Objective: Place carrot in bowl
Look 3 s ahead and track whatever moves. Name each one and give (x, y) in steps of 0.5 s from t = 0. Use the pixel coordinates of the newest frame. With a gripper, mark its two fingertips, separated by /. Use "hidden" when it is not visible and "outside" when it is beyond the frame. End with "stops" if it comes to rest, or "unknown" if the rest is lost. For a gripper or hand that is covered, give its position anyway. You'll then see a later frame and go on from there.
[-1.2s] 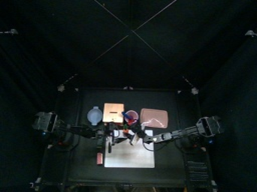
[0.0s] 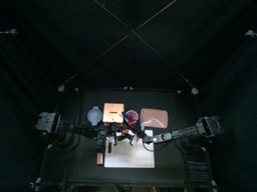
orange toy carrot: (125, 130) (124, 131) (115, 125) (105, 119) (95, 114) (94, 116) (94, 117)
robot's left gripper: (128, 130)/(128, 137) (127, 130)/(128, 137) (119, 127)/(119, 134) (103, 115)/(105, 122) (98, 114)/(101, 119) stops
robot's right gripper: (123, 134)/(127, 128) (124, 135)/(128, 127) (130, 136)/(134, 127) (132, 135)/(136, 127) stops

